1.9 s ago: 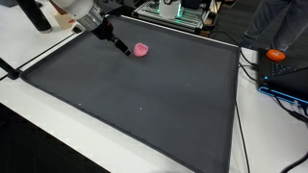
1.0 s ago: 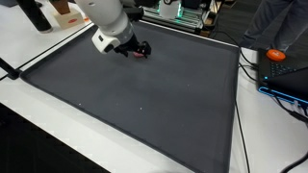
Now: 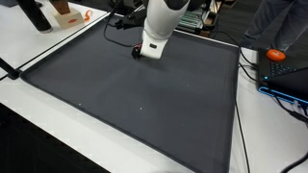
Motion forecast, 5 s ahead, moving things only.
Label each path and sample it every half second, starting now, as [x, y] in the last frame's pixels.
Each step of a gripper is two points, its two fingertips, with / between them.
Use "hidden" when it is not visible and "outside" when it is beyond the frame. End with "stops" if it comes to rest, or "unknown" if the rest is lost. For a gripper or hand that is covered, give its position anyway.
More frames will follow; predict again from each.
gripper: [138, 58]/[153, 50] [143, 57]/[156, 47] [146, 54]/[158, 44] [146, 55]/[158, 45] [141, 55]/[156, 47] [135, 54]/[153, 50] [125, 52]/[144, 53] [121, 49]/[137, 53] [122, 46]/[133, 53] [122, 43]/[129, 52] [122, 37]/[132, 43]

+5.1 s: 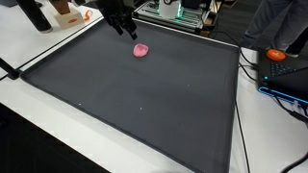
gripper: [122, 34]/[134, 39] [124, 22]/[144, 22] [130, 16]/[152, 11] [133, 14]/[155, 7] [135, 19]/[155, 11] [140, 39]/[155, 28] [135, 49]/[149, 40] [131, 54]/[143, 47] [135, 53]/[139, 50] stops

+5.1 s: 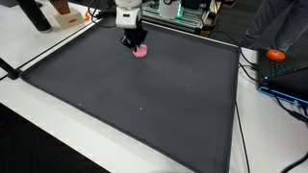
gripper: [135, 52]/[138, 51] [131, 48]/[142, 43] [130, 38]/[147, 30] [119, 30]/[136, 25] [114, 28]/[127, 26] [118, 31]/[125, 32] [123, 34]/[125, 37] [126, 35]/[125, 41] [125, 38]/[123, 44] [124, 40]/[124, 48] [123, 44]/[130, 53]

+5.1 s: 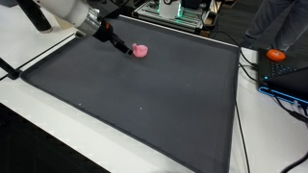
gripper: [123, 44]/[131, 53] [120, 47]/[134, 54] [123, 52]/[142, 54] [132, 54]/[150, 50] [142, 56]/[158, 47] [148, 55]/[158, 43] [150, 52]/[158, 40] [152, 50]/[159, 38] [152, 50]/[159, 38] [149, 51]/[161, 41] [140, 50]/[158, 44]

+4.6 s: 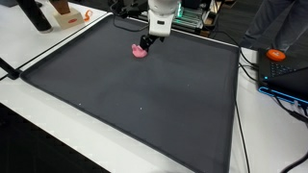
gripper: [147, 51]/[160, 41] [139, 49]/[157, 44] [134, 42]/[154, 41] [130, 27]/[152, 27] [130, 23]/[152, 23] [129, 32]/[149, 32] [127, 43]/[145, 44] [128, 46]/[145, 46] [136, 48]/[143, 48] [141, 49]/[142, 49] [143, 50]/[143, 50]

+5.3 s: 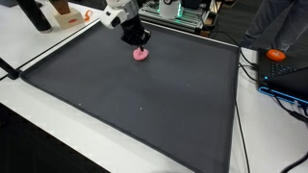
pink putty lump: [141, 54] [137, 52] [132, 52] [129, 51] [131, 53] [135, 59] [136, 62] stops
gripper: [141, 50]/[142, 50] [138, 47]/[139, 47] [132, 46]/[145, 45] [128, 43]/[148, 41] [129, 42]/[149, 41] [121, 40]/[141, 41] [126, 42]/[146, 42] [125, 41]/[144, 40] [119, 39]/[135, 38] [116, 41]/[126, 41] [116, 49]/[124, 51]

